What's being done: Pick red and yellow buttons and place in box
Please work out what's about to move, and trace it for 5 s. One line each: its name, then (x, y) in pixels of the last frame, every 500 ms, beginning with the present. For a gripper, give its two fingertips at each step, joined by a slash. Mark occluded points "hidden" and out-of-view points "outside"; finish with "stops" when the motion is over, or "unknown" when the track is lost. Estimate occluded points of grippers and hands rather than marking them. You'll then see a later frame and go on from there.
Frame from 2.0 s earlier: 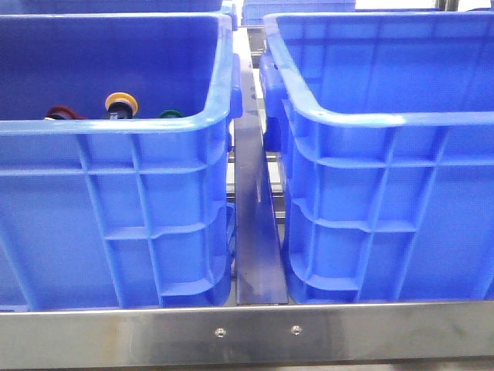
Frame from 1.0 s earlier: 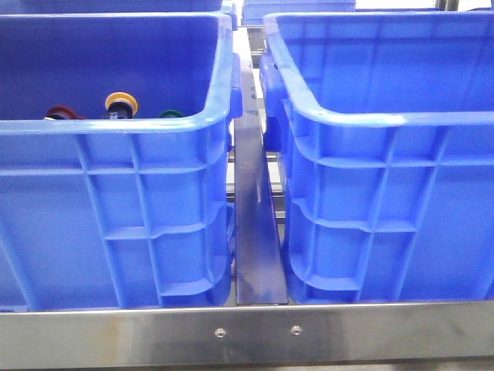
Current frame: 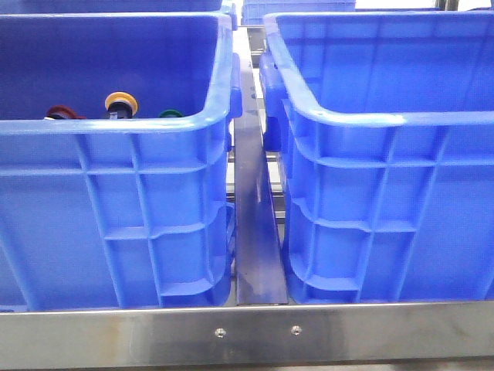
red mushroom push button: (58, 124) (58, 124) (58, 124) hidden hidden (26, 29) (168, 23) (246, 16) stops
left gripper: outside (0, 65)/(7, 60) (4, 113)/(46, 106) (11, 127)/(58, 119) (12, 94)/(44, 84) (12, 60)/(31, 48) (154, 47)/(177, 36) (233, 46)/(257, 27) stops

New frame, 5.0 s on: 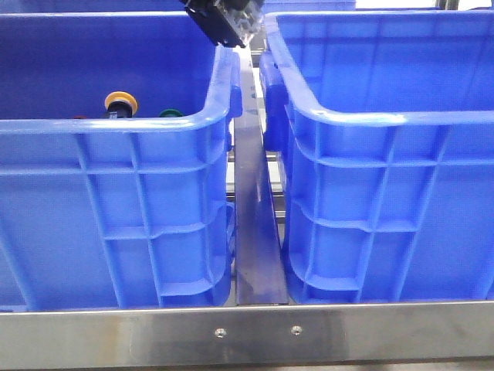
red mushroom push button: (246, 16) (246, 16) (246, 16) (246, 16) (245, 15) (310, 19) (376, 22) (412, 57) (401, 101) (403, 115) (404, 116)
left gripper: (233, 46)/(257, 27) (233, 46)/(257, 27) (233, 46)/(257, 27) (233, 46)/(257, 27) (232, 44)/(256, 26) (215, 31)/(260, 17) (199, 18)/(264, 7) (190, 12)/(267, 2) stops
right gripper: outside outside outside outside outside outside outside (403, 31)/(433, 36) (388, 84)/(420, 86) (380, 102)/(421, 104) (385, 88)/(430, 91)

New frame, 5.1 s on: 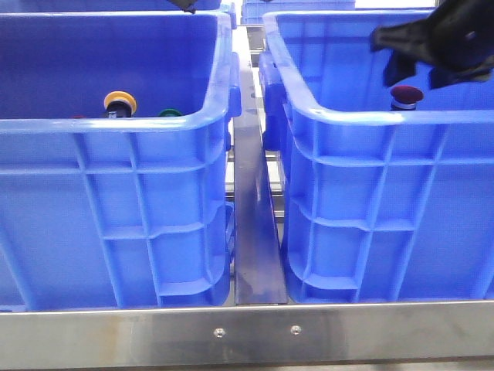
yellow mushroom push button: (120, 114) (120, 114) (120, 114) (120, 114) (120, 114) (127, 87) (136, 54) (144, 20) (187, 16) (237, 15) (286, 13)
left gripper: (191, 12)/(268, 1) (190, 9)/(266, 0) (116, 10)/(190, 0) (71, 52)/(140, 42) (77, 121)/(140, 113) (94, 111)/(144, 102) (114, 81)/(149, 70) (134, 51)/(154, 39) (176, 48)/(200, 32) (224, 48)/(253, 27) (273, 47)/(306, 23)

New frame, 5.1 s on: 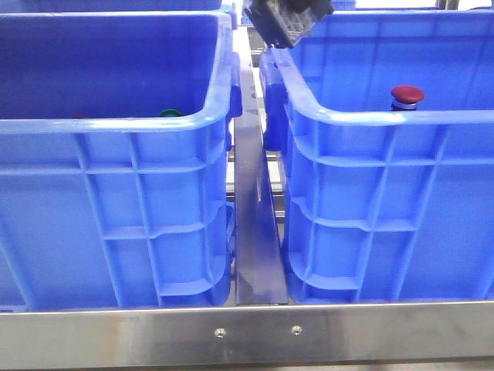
yellow mushroom push button: (296, 12) (293, 14) (316, 14) (402, 25) (480, 73) (471, 111) hidden hidden hidden hidden hidden
left gripper: (283, 47)/(316, 22) (279, 49)/(313, 23) (271, 35)/(318, 16) (255, 16)/(322, 8) (259, 16)/(326, 5) (259, 16)/(327, 5) (261, 16)/(330, 3) (179, 17)/(248, 2) (66, 13)/(135, 0) outside outside
right gripper: outside outside outside (434, 0)/(459, 8) (468, 48)/(487, 53) (444, 80)/(490, 88) (447, 51)/(492, 60) outside outside outside outside

